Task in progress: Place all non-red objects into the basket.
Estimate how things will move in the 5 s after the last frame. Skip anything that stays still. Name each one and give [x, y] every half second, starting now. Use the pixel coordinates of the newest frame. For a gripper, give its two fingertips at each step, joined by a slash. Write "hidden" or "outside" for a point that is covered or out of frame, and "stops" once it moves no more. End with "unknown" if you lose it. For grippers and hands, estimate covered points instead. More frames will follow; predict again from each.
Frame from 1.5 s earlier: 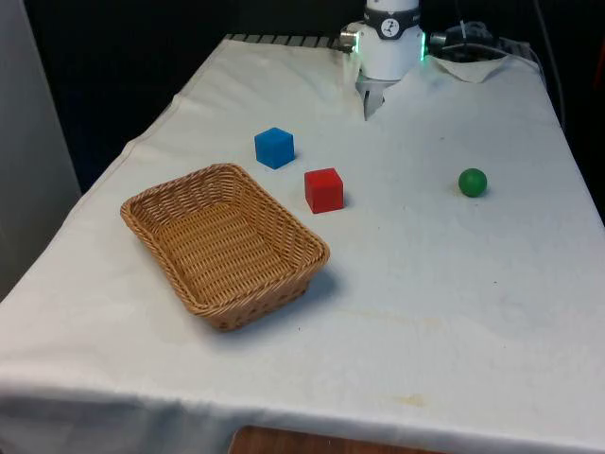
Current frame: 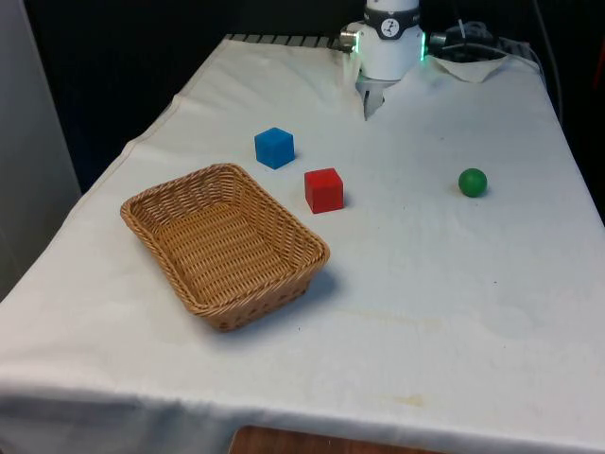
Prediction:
black two-finger gripper: outside outside [297, 24]/[361, 33] [290, 34]/[351, 44] [281, 47]/[337, 58] [276, 65]/[329, 78] [275, 76]/[324, 90] [280, 91]/[326, 104] [264, 109]/[306, 125] [249, 116]/[288, 133] [254, 120]/[292, 137]

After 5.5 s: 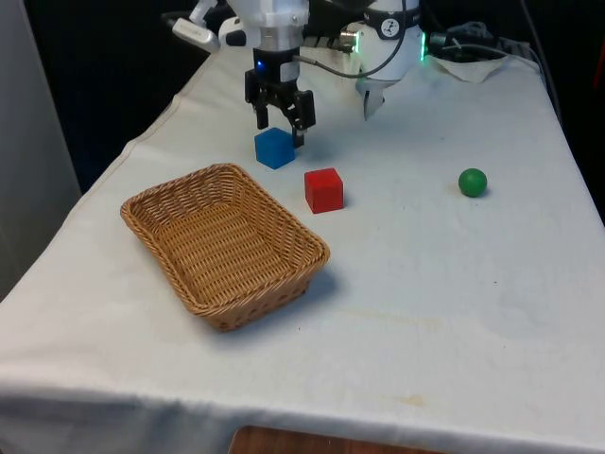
blue cube: [274, 149] [277, 150] [279, 151] [275, 142] [267, 133] [255, 125] [248, 111] [241, 123] [233, 148] [222, 182] [218, 207]
black two-finger gripper: [263, 128]/[298, 146] [270, 136]/[296, 151] [274, 141]/[295, 154] [270, 132]/[292, 145] [262, 123]/[285, 136] [250, 115]/[273, 128] [242, 101]/[268, 115] [236, 114]/[262, 128] [228, 139]/[254, 153] [218, 170]/[242, 187] [209, 188]/[239, 209]

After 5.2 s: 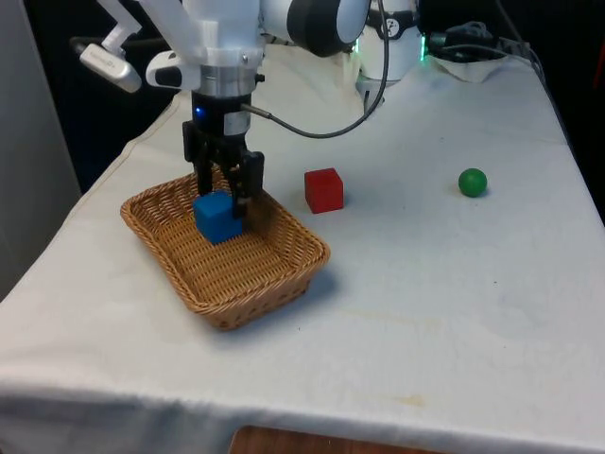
black two-finger gripper: [205, 194]/[239, 217] [197, 180]/[239, 208] [202, 157]/[245, 183] [213, 122]/[260, 144] [228, 87]/[279, 106] [262, 75]/[316, 92] [299, 75]/[355, 90] [335, 75]/[393, 89] [365, 80]/[426, 93] [393, 89]/[458, 100] [418, 103]/[484, 113]

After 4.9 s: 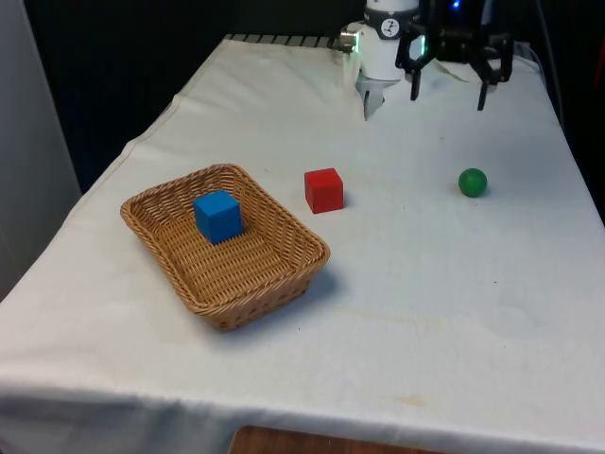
green ball: [473, 183] [473, 183] [473, 183] [473, 183] [473, 183] [473, 183] [471, 183] [472, 177] [477, 156] [470, 130] [454, 106]
black two-finger gripper: [414, 99]/[480, 110] [433, 117]/[500, 125] [445, 135]/[510, 141] [446, 151]/[511, 156] [445, 165]/[509, 171] [443, 180]/[506, 185] [448, 189]/[491, 193] [454, 186]/[487, 190] [458, 166]/[493, 169] [450, 142]/[487, 144] [433, 119]/[472, 122]

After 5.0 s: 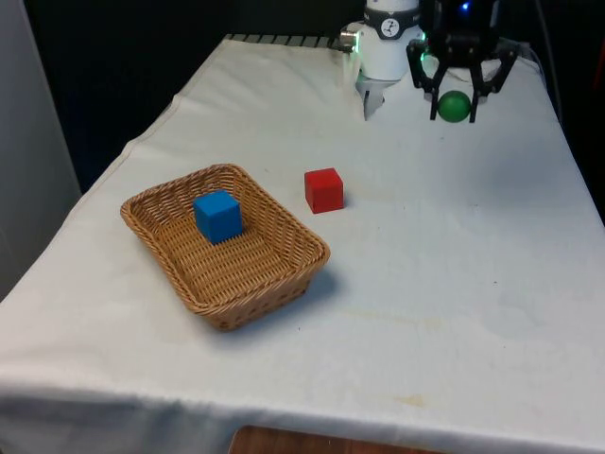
green ball: [454, 106] [428, 111] [405, 130] [367, 137] [324, 152] [285, 173] [262, 200] [243, 231] [235, 239] [250, 235] [254, 234]
black two-finger gripper: [433, 119]/[472, 122] [407, 124]/[447, 127] [384, 144]/[424, 146] [346, 150]/[386, 153] [303, 165]/[342, 169] [265, 183]/[303, 190] [243, 208]/[279, 217] [224, 238]/[260, 249] [209, 233]/[268, 250] [214, 207]/[278, 224] [234, 176]/[300, 189]

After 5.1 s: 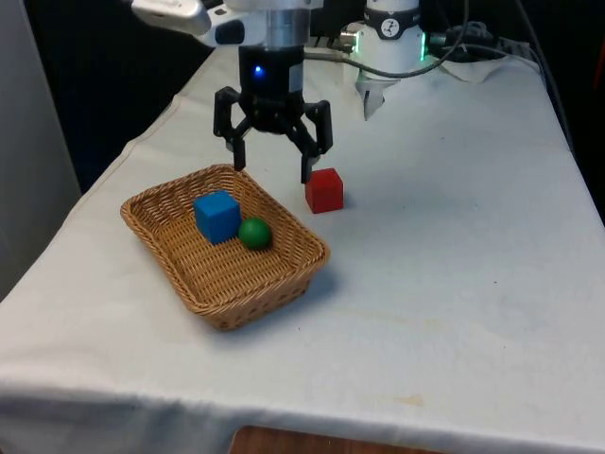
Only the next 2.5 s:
black two-finger gripper: [239, 169]/[305, 182] [272, 163]/[339, 174] [303, 164]/[373, 171] [324, 159]/[395, 162] [343, 152]/[415, 152] [358, 147]/[430, 144]

